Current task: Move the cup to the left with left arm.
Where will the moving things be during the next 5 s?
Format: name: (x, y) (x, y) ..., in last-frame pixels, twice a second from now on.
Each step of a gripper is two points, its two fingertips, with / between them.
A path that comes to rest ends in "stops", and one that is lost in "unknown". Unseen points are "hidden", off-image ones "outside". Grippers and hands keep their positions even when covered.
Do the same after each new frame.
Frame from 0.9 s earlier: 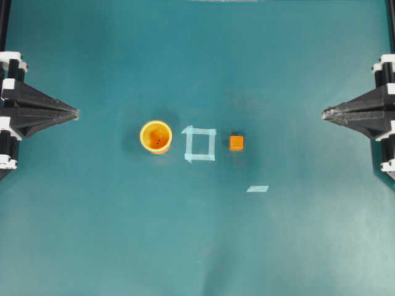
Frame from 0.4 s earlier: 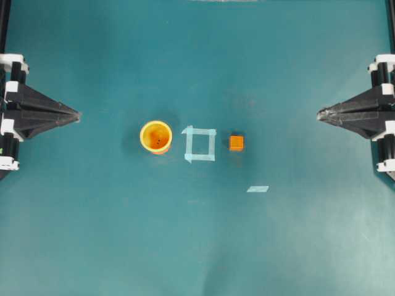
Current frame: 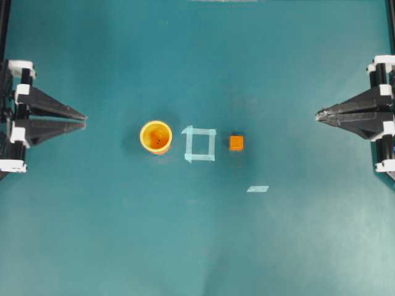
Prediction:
orange cup: (156, 137) (156, 137) (156, 137) (156, 137) (158, 138) (160, 137) (164, 135) (160, 134) (137, 135) (111, 139) (84, 143)
robot's left gripper: (90, 114)/(88, 131) (101, 113)/(99, 141) (129, 107)/(130, 148) (140, 113)/(140, 152) (156, 124)/(155, 163) (169, 118)/(170, 157) (171, 122)/(171, 152) (168, 121)/(169, 152) (143, 121)/(143, 152) (117, 124)/(116, 156) (93, 129)/(90, 161)

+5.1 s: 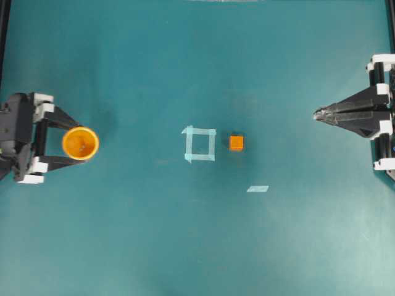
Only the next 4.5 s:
orange cup: (80, 144) (72, 145) (66, 146) stops
robot's left gripper: (90, 129)/(86, 161) (79, 128)/(75, 161) (78, 131)/(73, 164) stops

